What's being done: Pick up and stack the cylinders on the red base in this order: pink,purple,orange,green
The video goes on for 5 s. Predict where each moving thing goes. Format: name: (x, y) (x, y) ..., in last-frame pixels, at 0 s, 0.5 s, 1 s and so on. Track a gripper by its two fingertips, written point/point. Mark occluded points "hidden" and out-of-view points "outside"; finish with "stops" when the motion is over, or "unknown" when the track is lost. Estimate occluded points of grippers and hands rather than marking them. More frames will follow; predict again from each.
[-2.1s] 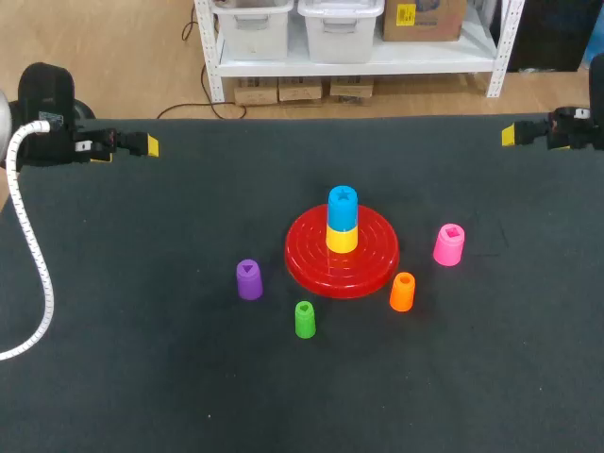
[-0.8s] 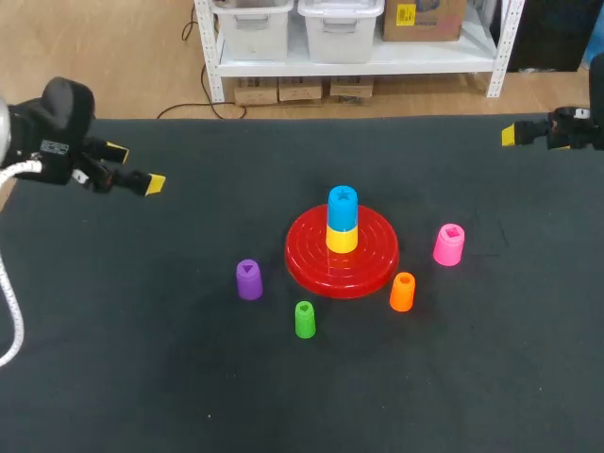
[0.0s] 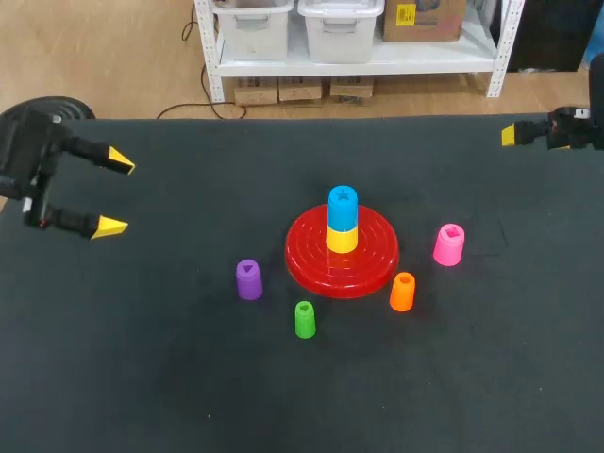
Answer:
robot's left gripper: (131, 171)/(124, 224) (152, 179)/(144, 228) (153, 183)/(149, 231) (160, 189)/(150, 237) stops
robot's right gripper: (506, 140)/(549, 143) (506, 140)/(549, 143) (506, 140)/(549, 143) (506, 140)/(549, 143) (506, 139)/(548, 142) (466, 174)/(509, 158) (451, 207)/(493, 176) (441, 236)/(480, 202) (437, 248)/(474, 214) (437, 254)/(474, 222) (433, 256)/(471, 226)

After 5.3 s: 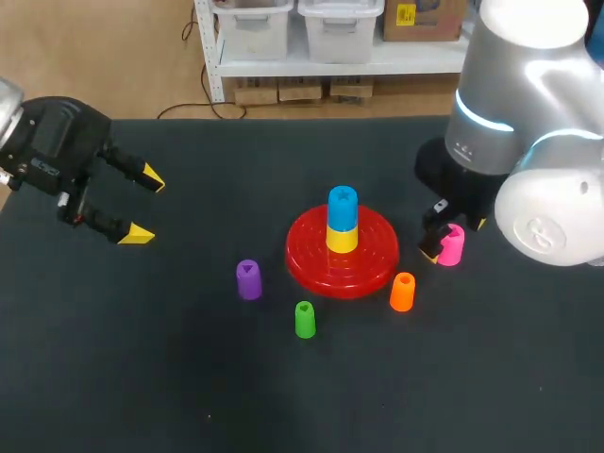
pink cylinder: (449, 244) (449, 245) (447, 241) (427, 185) (391, 171) (368, 178) (351, 182) (345, 182) stops
robot's right gripper: (434, 257)/(472, 227) (443, 249)/(462, 234) (443, 243)/(460, 231) (424, 186)/(440, 173) (389, 172)/(403, 155) (359, 178)/(371, 160) (349, 182)/(360, 165) (344, 187)/(354, 169) (345, 184)/(355, 167) (343, 185)/(353, 168) (342, 188)/(352, 170)

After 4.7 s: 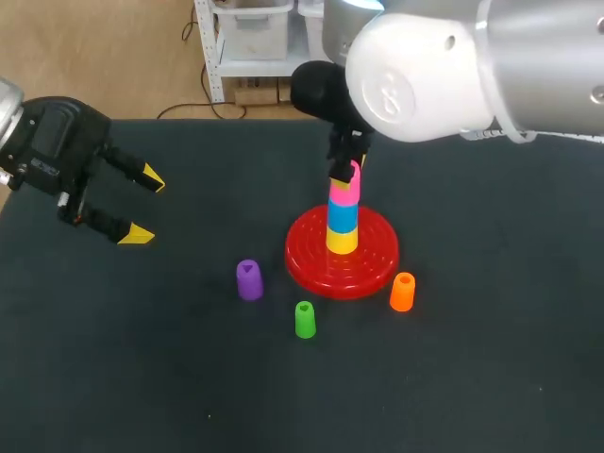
robot's right gripper: (344, 186)/(354, 169) (343, 189)/(352, 172) (343, 191)/(353, 174) (347, 178)/(375, 138) (321, 186)/(345, 138) (307, 208)/(322, 155) (254, 273)/(254, 223) (246, 286)/(246, 240) (253, 301)/(252, 252) (250, 304)/(249, 255) (250, 300)/(249, 256)

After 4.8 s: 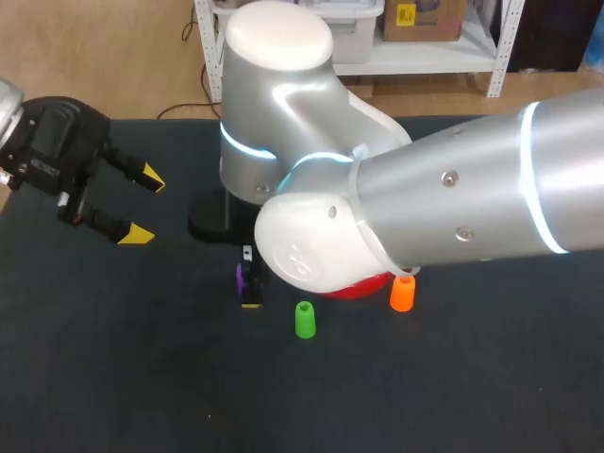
purple cylinder: (249, 279) (250, 282) (251, 253) (272, 186) (320, 137) (329, 145) (339, 153) (344, 156) (345, 160) stops
robot's right gripper: (250, 303)/(249, 255) (248, 291)/(248, 268) (247, 271)/(248, 253) (266, 192)/(269, 174) (323, 128)/(329, 113) (338, 142)/(344, 127) (341, 152)/(347, 138) (341, 157)/(347, 144) (345, 158)/(351, 144) (341, 166)/(346, 152) (335, 161)/(347, 135)

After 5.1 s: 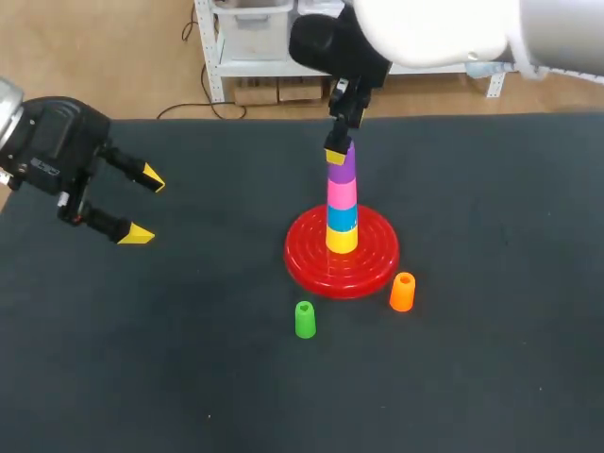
orange cylinder: (402, 292) (402, 292) (402, 292) (402, 292) (402, 292) (402, 292) (402, 292) (402, 292) (402, 292) (400, 274) (399, 255)
robot's right gripper: (337, 160)/(351, 127) (364, 190)/(390, 147) (383, 247)/(411, 204) (385, 288)/(412, 245) (387, 307)/(407, 260) (405, 306)/(424, 258) (400, 310)/(417, 262) (400, 314)/(416, 267) (396, 314)/(411, 268) (400, 300)/(405, 285) (395, 283)/(401, 267)

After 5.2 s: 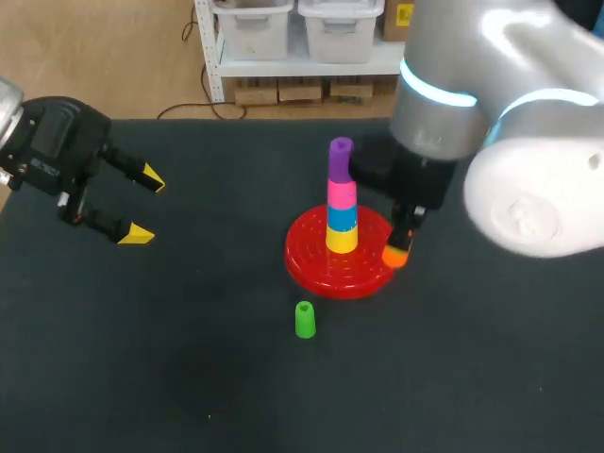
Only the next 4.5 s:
orange cylinder: (398, 248) (387, 171) (360, 132) (347, 131) (343, 134) stops
robot's right gripper: (396, 257)/(403, 241) (393, 171)/(399, 154) (361, 131)/(364, 115) (348, 129)/(350, 115) (343, 131)/(345, 118) (342, 136)/(345, 123) (340, 140)/(343, 127) (337, 140)/(342, 120) (338, 126)/(347, 83) (301, 210)/(302, 155)

